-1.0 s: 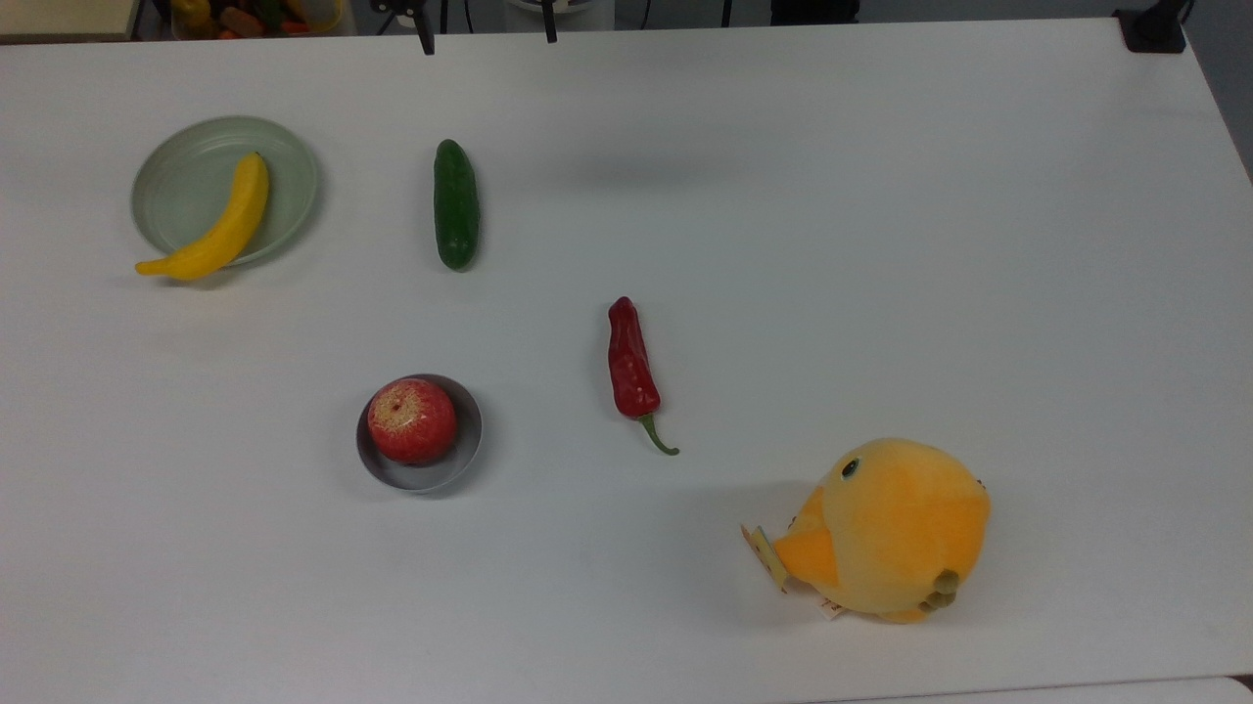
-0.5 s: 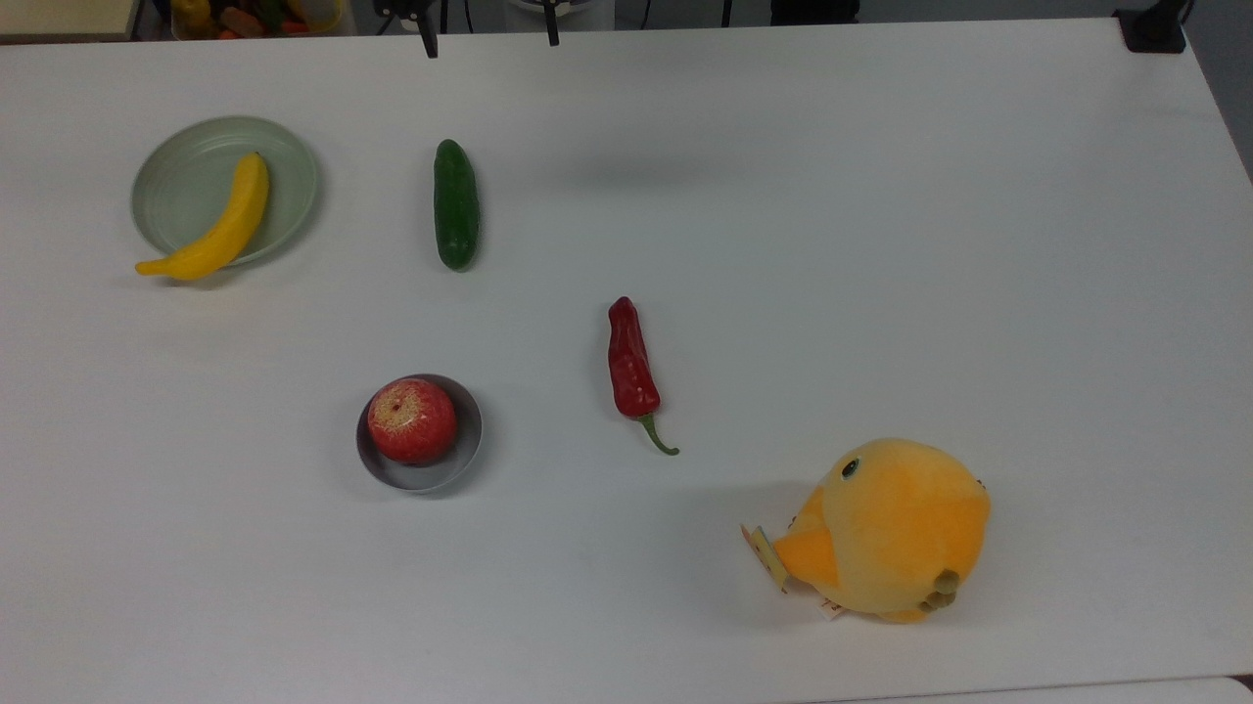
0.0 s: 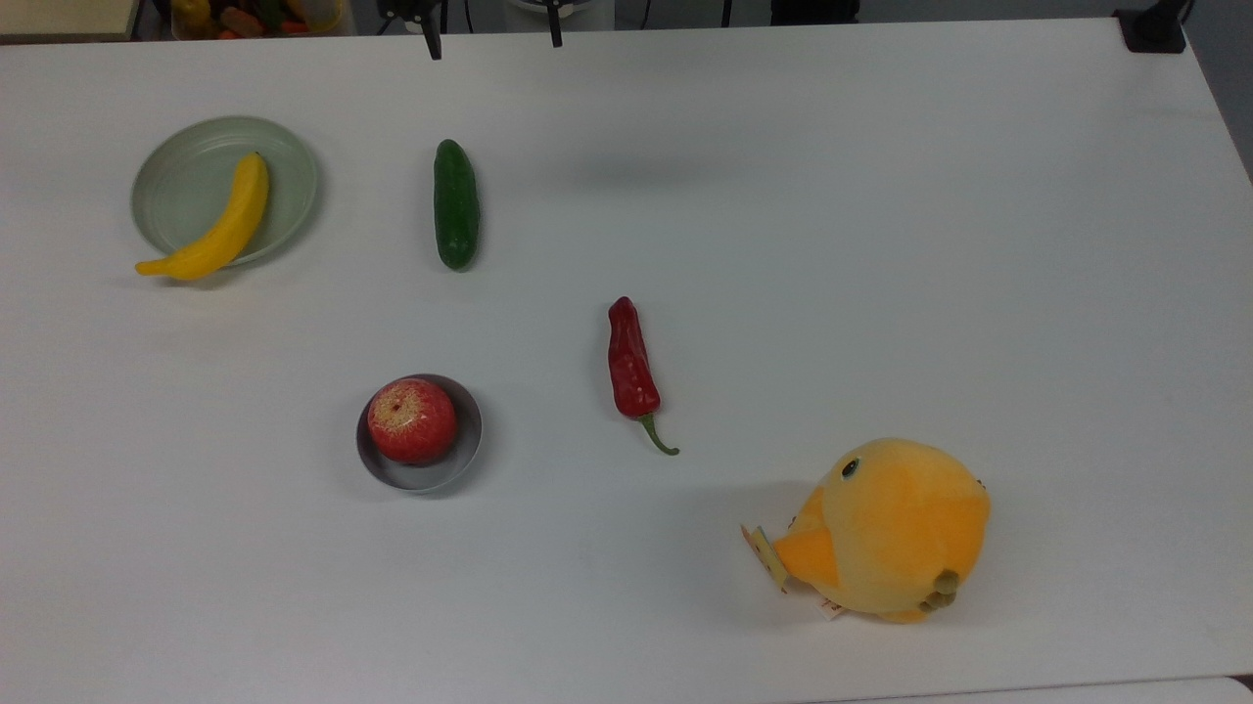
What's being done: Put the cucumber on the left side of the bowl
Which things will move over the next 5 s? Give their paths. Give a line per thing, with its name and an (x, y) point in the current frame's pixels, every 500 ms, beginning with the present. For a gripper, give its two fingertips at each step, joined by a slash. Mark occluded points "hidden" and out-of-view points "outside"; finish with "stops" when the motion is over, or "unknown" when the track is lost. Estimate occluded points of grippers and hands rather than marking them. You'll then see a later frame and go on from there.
green cucumber: (456, 203) (456, 203) (456, 203) (456, 203) (456, 203) (456, 203) (456, 203) (456, 203) (444, 205) (442, 205) (434, 236)
black two-finger gripper: (437, 59)/(558, 47) (437, 68)/(557, 56) (432, 87)/(548, 77) (432, 117)/(543, 108) (422, 148)/(527, 144) (409, 180)/(506, 177) (400, 199)/(490, 197) (401, 205)/(483, 203) (417, 209)/(470, 207) (417, 211)/(466, 209) (407, 242)/(462, 240)

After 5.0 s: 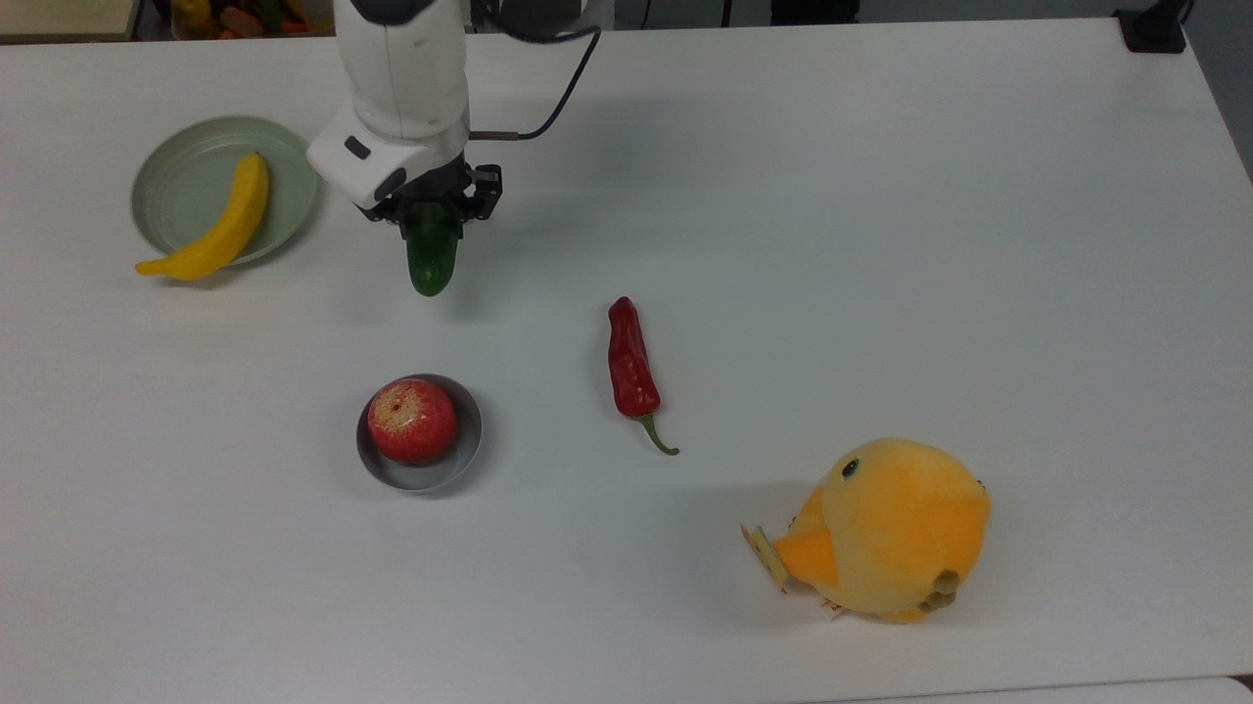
green cucumber: (433, 233) (461, 303) (504, 362) (521, 409) (523, 420) (544, 463) stops
black two-finger gripper: (405, 239)/(460, 237) (432, 311)/(492, 307) (477, 371)/(536, 367) (493, 417)/(552, 413) (493, 428)/(554, 424) (469, 422)/(571, 415) (436, 381)/(550, 375) (397, 265)/(517, 265) (390, 115)/(511, 120) (403, 40)/(523, 45) (416, 30)/(536, 30)

